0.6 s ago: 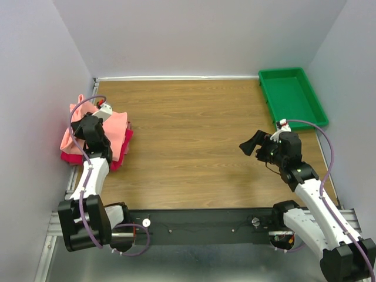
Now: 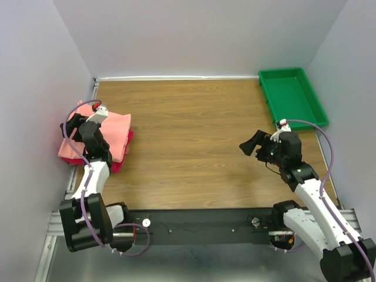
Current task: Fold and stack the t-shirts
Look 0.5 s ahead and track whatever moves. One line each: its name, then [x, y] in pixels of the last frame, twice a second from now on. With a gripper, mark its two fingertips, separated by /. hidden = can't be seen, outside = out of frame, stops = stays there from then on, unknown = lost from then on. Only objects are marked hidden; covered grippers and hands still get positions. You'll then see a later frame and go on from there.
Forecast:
robot's left gripper: [62, 124]/[78, 126] [44, 97]/[69, 92]

